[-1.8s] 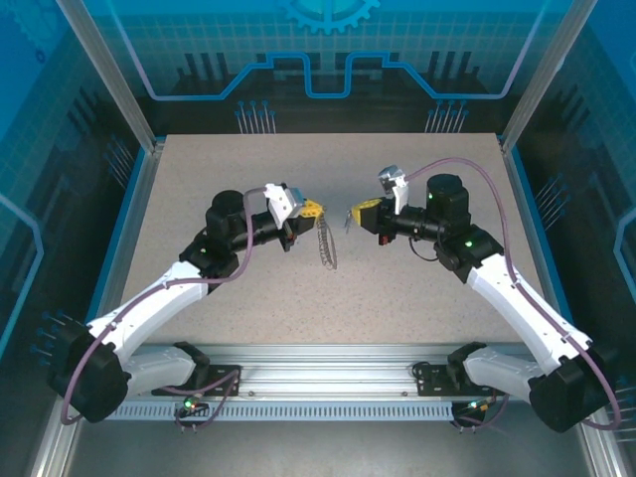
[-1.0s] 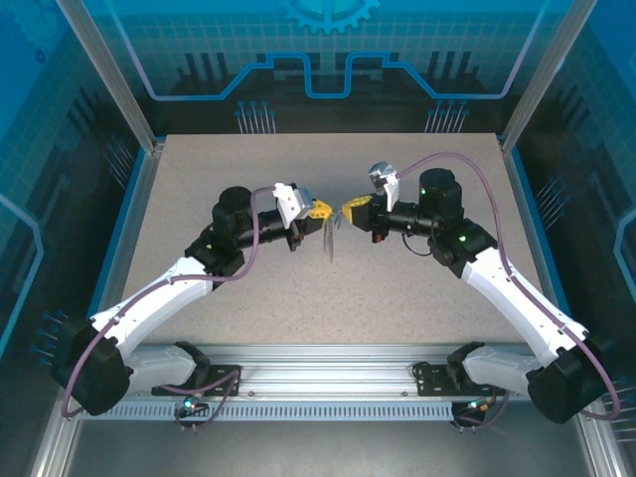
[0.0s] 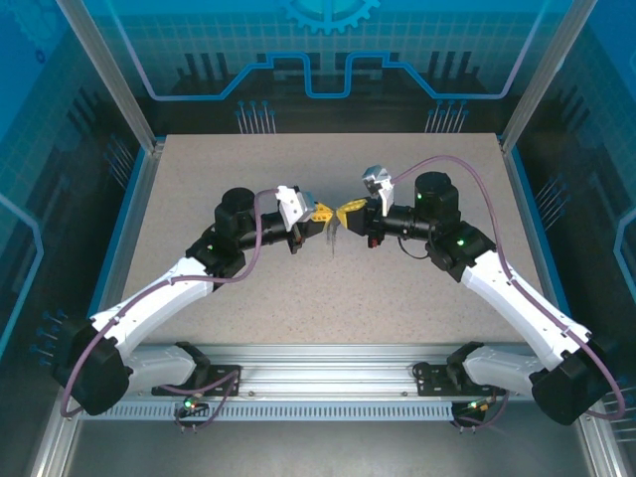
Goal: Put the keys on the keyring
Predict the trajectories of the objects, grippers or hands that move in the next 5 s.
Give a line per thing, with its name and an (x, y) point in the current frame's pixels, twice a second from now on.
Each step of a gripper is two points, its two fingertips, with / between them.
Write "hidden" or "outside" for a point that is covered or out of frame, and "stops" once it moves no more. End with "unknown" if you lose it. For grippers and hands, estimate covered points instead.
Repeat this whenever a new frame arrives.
metal keyring holder: (332, 234) (332, 232) (333, 238) (328, 231) (324, 223) (321, 217) (322, 214) (319, 217) (322, 210) (322, 212) (327, 227)
key with blue tag: (335, 224) (338, 220) (335, 222) (331, 215) (327, 208) (325, 204) (323, 204) (322, 205) (326, 201) (326, 199) (324, 212)
robot's left gripper: (332, 214)/(332, 214) (331, 212)/(331, 213) (331, 209)/(332, 210) (331, 204)/(332, 205) (318, 189)/(319, 189) (319, 188)/(319, 188) (319, 188)/(319, 188) (318, 187)/(318, 188) (307, 177)/(310, 185) (308, 164)/(313, 176) (312, 178)/(316, 190)
robot's right gripper: (339, 213)/(340, 212) (345, 209)/(345, 208) (339, 214)/(340, 214) (354, 214)/(362, 208) (355, 188)/(365, 181) (330, 189)/(338, 181) (323, 191)/(327, 186) (324, 189)/(324, 188) (326, 186)/(326, 185) (328, 180)/(328, 179) (328, 197)/(328, 196)

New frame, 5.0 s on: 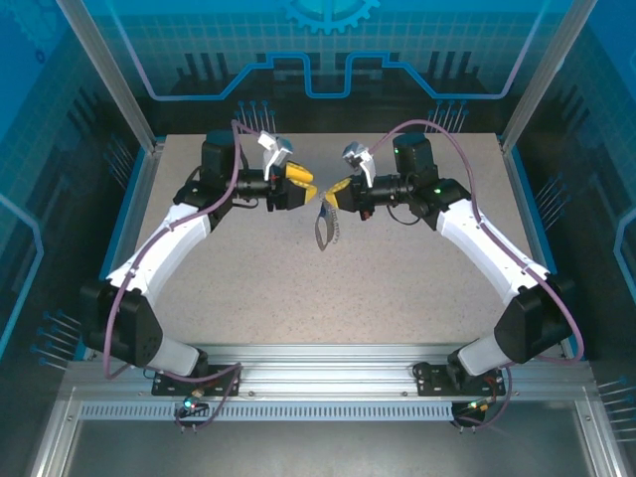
metal keyring holder: (327, 227) (327, 225) (325, 221) (323, 220) (325, 217) (324, 215) (320, 215) (317, 213) (306, 220) (307, 222) (317, 207)
key with blue tag: (324, 212) (324, 211) (325, 209) (326, 209) (330, 202) (332, 197) (330, 195) (329, 193) (329, 194) (328, 200) (332, 201)
robot's left gripper: (312, 178)/(316, 190) (316, 185)/(319, 195) (322, 191)/(323, 198) (325, 195)/(325, 196) (328, 194)/(328, 194) (326, 183)/(326, 184) stops
robot's right gripper: (328, 197)/(328, 196) (327, 198)/(328, 198) (328, 196)/(328, 196) (329, 196)/(329, 195) (351, 193)/(358, 182) (350, 201)/(360, 195) (334, 202)/(344, 192) (325, 197)/(331, 191) (327, 200)/(327, 200) (317, 207)/(317, 207) (334, 216)/(342, 207)

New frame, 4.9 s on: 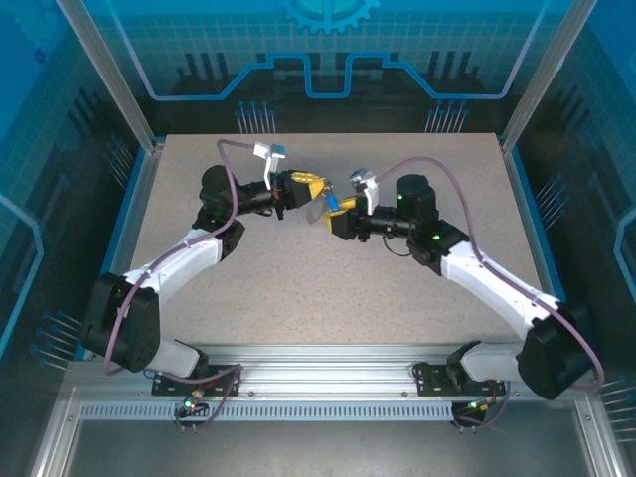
robot's left gripper: (322, 182)/(323, 183) (320, 180)/(320, 180) (320, 179)/(320, 179) (321, 179)/(321, 179) (321, 179)/(321, 179) (321, 178)/(321, 179) (321, 177)/(322, 181) (311, 161)/(314, 169) (317, 165)/(319, 174) (319, 172)/(321, 179) (321, 171)/(322, 176)
robot's right gripper: (325, 218)/(332, 210) (346, 196)/(354, 188) (332, 176)/(339, 171) (324, 176)/(328, 173) (325, 178)/(327, 176) (326, 178)/(327, 178) (328, 181)/(328, 181) (336, 169)/(336, 169) (328, 174)/(328, 174) stops

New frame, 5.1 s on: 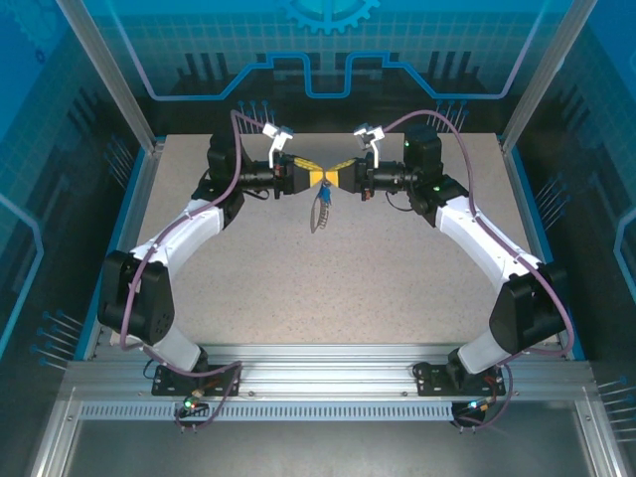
metal keyring holder: (320, 211) (321, 207) (323, 208) (325, 210) (323, 208) (321, 207) (319, 206) (313, 206) (319, 197) (325, 212) (321, 205)
robot's right gripper: (328, 176)/(328, 175) (329, 175)/(329, 174) (329, 174)/(330, 174) (354, 194)/(358, 190) (337, 211)/(345, 204) (325, 201)/(333, 192) (324, 197)/(325, 195) (322, 199)/(322, 198) (315, 199)/(316, 198) (334, 207)/(340, 201) (341, 181)/(347, 177)

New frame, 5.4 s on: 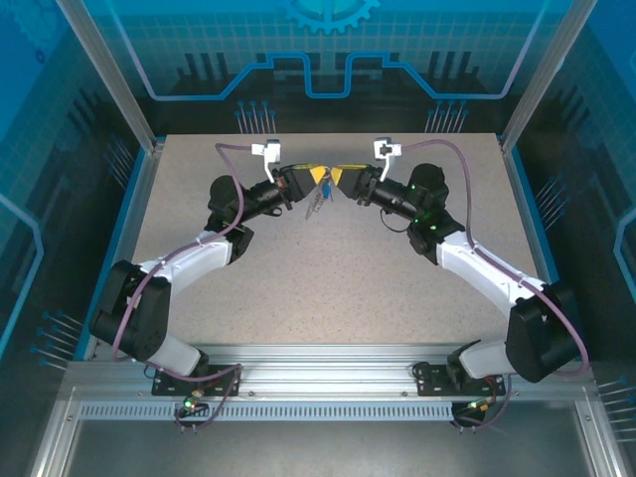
metal keyring holder: (317, 200) (319, 200) (322, 201) (324, 202) (326, 208) (328, 211) (329, 210) (328, 211) (324, 213) (328, 213) (331, 210)
robot's left gripper: (323, 169)/(323, 169) (323, 168)/(323, 168) (323, 168)/(323, 168) (322, 167)/(323, 168) (316, 160)/(320, 166) (319, 169)/(322, 177) (322, 178)/(325, 184) (323, 178)/(326, 184) (326, 179)/(328, 183) (329, 181)/(330, 183) (329, 183)/(330, 187)
robot's right gripper: (334, 171)/(338, 169) (331, 169)/(335, 167) (328, 171)/(330, 169) (328, 169)/(328, 169) (334, 167)/(334, 166) (332, 181)/(332, 181) stops

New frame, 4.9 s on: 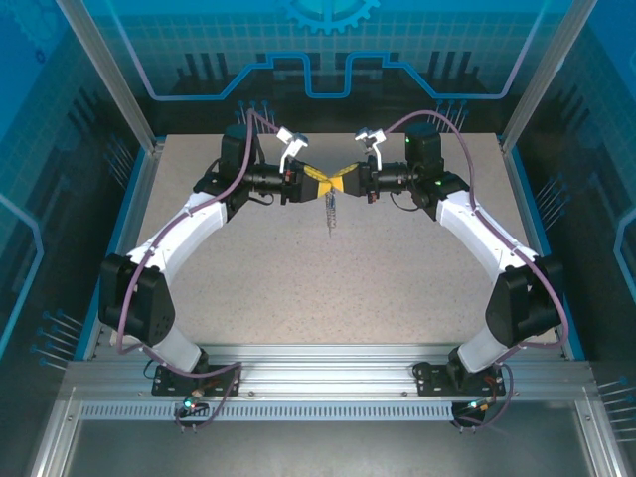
metal keyring holder: (331, 211) (331, 208) (332, 206) (330, 204) (329, 208) (324, 211) (317, 212) (309, 212) (310, 212) (317, 208) (320, 199)
robot's left gripper: (329, 183)/(330, 187) (330, 185)/(330, 185) (330, 181)/(330, 181) (325, 175)/(325, 176) stops
robot's right gripper: (332, 182)/(332, 181) (332, 182)/(333, 181) (350, 177)/(354, 171) (350, 201)/(360, 195) (336, 200)/(345, 193) (330, 191)/(333, 188) (329, 191)/(330, 190) (321, 189)/(322, 189) (331, 191)/(332, 191) (326, 198)/(326, 197) (317, 195)/(317, 195)

